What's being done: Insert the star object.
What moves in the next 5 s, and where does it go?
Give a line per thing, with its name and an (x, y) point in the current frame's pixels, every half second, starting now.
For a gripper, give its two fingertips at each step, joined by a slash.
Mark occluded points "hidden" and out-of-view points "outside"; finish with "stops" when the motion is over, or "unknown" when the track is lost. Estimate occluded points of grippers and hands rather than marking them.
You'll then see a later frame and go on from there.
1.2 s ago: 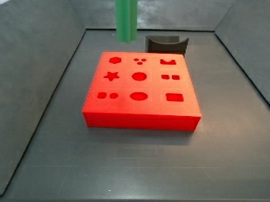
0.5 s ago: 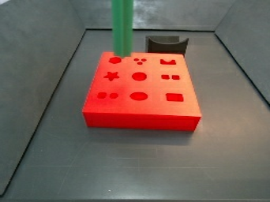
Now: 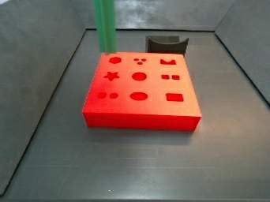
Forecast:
green star peg: (105, 18) (111, 26) (111, 31) (112, 36) (111, 38) (111, 40) (108, 42) (109, 43) (109, 44) (109, 45) (111, 57)
gripper: outside (119, 8)/(102, 5) (112, 18)/(94, 15) (121, 22)/(103, 20) (121, 22)/(102, 20) (119, 25)/(101, 23) (117, 27)/(99, 25) (118, 29)/(100, 27) (118, 29)/(101, 26) (118, 31)/(101, 27) (120, 44)/(104, 40)

